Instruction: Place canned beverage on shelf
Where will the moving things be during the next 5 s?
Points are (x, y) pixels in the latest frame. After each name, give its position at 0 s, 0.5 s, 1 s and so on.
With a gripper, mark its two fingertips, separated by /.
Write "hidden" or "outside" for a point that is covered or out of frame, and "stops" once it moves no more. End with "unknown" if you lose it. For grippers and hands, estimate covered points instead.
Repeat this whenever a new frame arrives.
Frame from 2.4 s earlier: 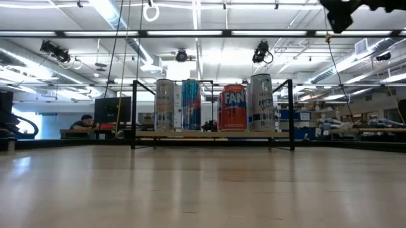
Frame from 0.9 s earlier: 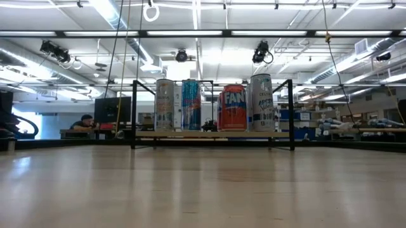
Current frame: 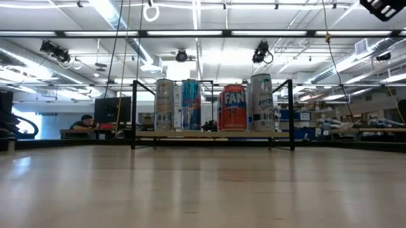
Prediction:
silver and orange Celsius can: hidden hidden hidden hidden hidden hidden hidden hidden (343, 51) (305, 34) (267, 24)
robot's left gripper: outside outside outside outside outside outside outside outside (179, 3)/outside (200, 35)/(199, 5) (226, 37)/(225, 6)
robot's right gripper: outside outside outside outside outside outside outside outside (358, 12)/(318, 45) outside/(276, 17) outside/(261, 22)

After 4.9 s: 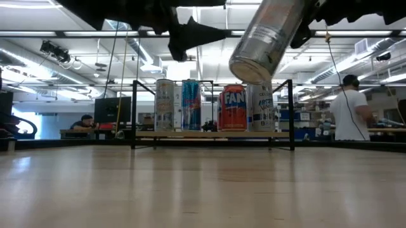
silver and orange Celsius can: (275, 22) (237, 36) (220, 49) (219, 55) (221, 63) (221, 65) (222, 67) (219, 68) (216, 62) (212, 49) (209, 42)
robot's left gripper: (225, 34)/(224, 2) (226, 42)/(222, 13) (220, 43)/(209, 11) (220, 46)/(210, 14) (222, 51)/(216, 24) (219, 56)/(214, 28) (219, 60)/(211, 18) (220, 59)/(214, 17) (224, 50)/(217, 5) (224, 46)/outside (225, 41)/outside
robot's right gripper: outside/(266, 20) (253, 8)/(238, 35) (221, 18)/(210, 45) (224, 24)/(213, 50) (227, 29)/(215, 54) (227, 31)/(215, 56) (227, 33)/(216, 57) (224, 36)/(215, 60) (221, 31)/(211, 55) (218, 21)/(209, 47) (214, 11)/(205, 39)

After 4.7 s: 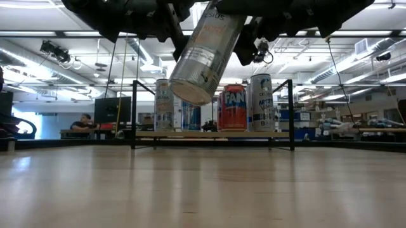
silver and orange Celsius can: (210, 44) (209, 41) (208, 37) (211, 30) (214, 23) (215, 18) (213, 15) (212, 14) (212, 16) (215, 16) (209, 7)
robot's left gripper: (225, 43)/outside (225, 41)/outside (225, 38)/outside (225, 36)/outside (226, 35)/outside (226, 30)/outside (227, 32)/outside (225, 28)/outside (225, 28)/outside (230, 13)/outside outside
robot's right gripper: (215, 14)/(206, 42) (214, 9)/(205, 37) (214, 7)/(204, 35) (214, 5)/(204, 34) outside/(206, 29) outside/(210, 19) outside/(209, 21) outside/(209, 18) outside/(208, 15) outside outside

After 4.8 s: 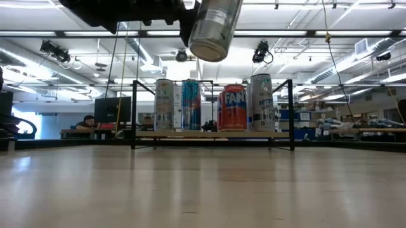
silver and orange Celsius can: (219, 8) (193, 4) (167, 5) (156, 28) (144, 53) (150, 67) (160, 78) (157, 82) (159, 89) (164, 96) (162, 100)
robot's left gripper: (231, 5)/outside (205, 4)/outside outside (157, 32)/(159, 20) (144, 54)/(147, 44) (155, 66)/(159, 57) (163, 74)/(170, 67) (156, 76)/(166, 69) (164, 83)/(175, 78) (162, 90)/(175, 87) (158, 97)/(171, 95)

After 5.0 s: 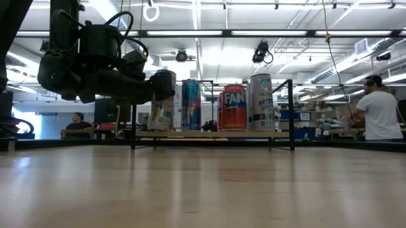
blue Red Bull can: (191, 105) (191, 105) (190, 105) (186, 105) (182, 105) stops
orange Fanta can: (234, 108) (234, 108) (233, 108) (229, 107) (226, 106) stops
robot's left gripper: (158, 97)/(171, 95) (156, 98)/(171, 96) (154, 100)/(171, 99) (148, 97)/(166, 96) (151, 96)/(168, 96) (149, 88)/(167, 89) (145, 81)/(164, 82) (152, 69)/(171, 70) (151, 60)/(170, 62) (145, 23)/(164, 20) (138, 7)/(157, 6)
robot's right gripper: outside outside outside outside outside outside outside outside outside (260, 35)/(258, 56) (267, 84)/(271, 92)

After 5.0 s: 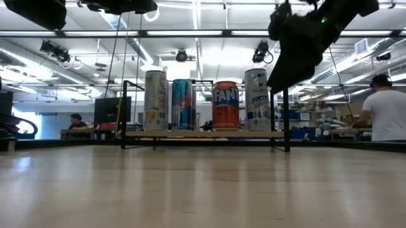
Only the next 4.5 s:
robot's left gripper: (138, 7)/(157, 6) (139, 8)/(157, 7) (139, 8)/(157, 9) (139, 9)/(158, 10) (138, 11)/(156, 13) (137, 5)/(156, 6) (138, 4)/(155, 8) (136, 11)/(153, 19) (145, 4)/(162, 9) outside
robot's right gripper: (267, 84)/(271, 92) (266, 103)/(270, 104) (279, 113)/(282, 113) (279, 115)/(283, 115) (280, 117)/(283, 118) (242, 71)/(243, 79) (235, 65)/(236, 72) (225, 46)/(225, 54) (222, 44)/(223, 51) (225, 50)/(226, 57)

